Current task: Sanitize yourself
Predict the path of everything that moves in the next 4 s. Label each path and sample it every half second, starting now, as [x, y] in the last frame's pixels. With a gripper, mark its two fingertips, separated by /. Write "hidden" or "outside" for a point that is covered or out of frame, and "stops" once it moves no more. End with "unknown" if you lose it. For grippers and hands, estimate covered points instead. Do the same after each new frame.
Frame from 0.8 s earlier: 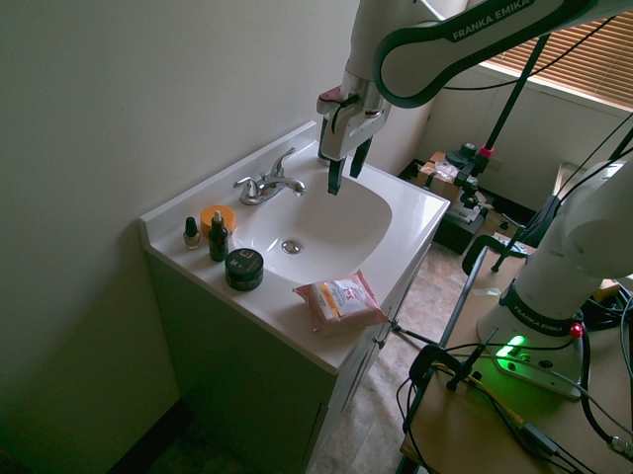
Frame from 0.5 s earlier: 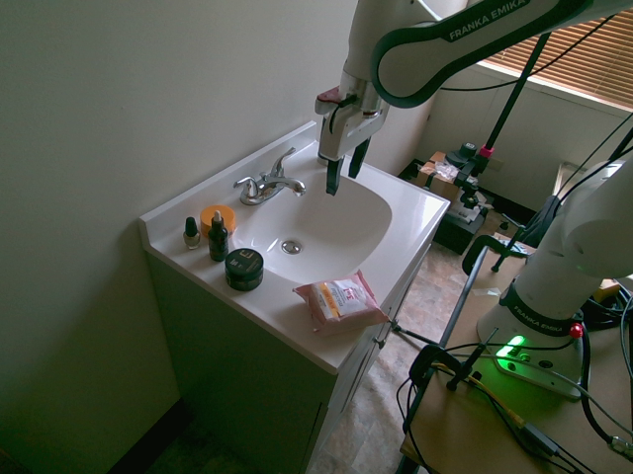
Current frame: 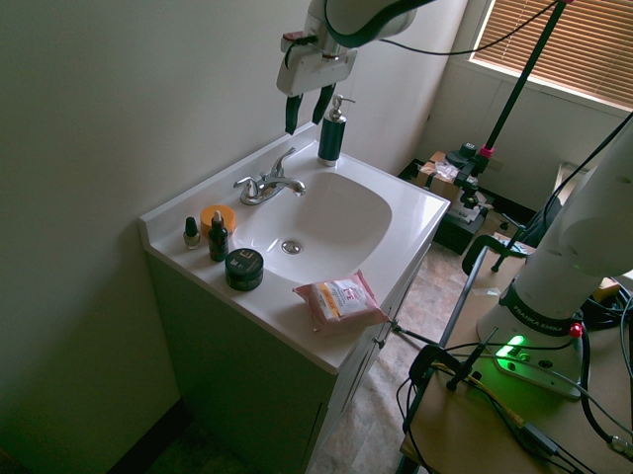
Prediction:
robot gripper: [290, 133]/[315, 123] [289, 96]/[310, 92] [312, 91]/[323, 90] [330, 89]/[334, 89] [337, 93]/[340, 93] [338, 98]/[341, 98] [339, 103]/[343, 103] [346, 107]/[352, 106] [351, 110]/[359, 109]

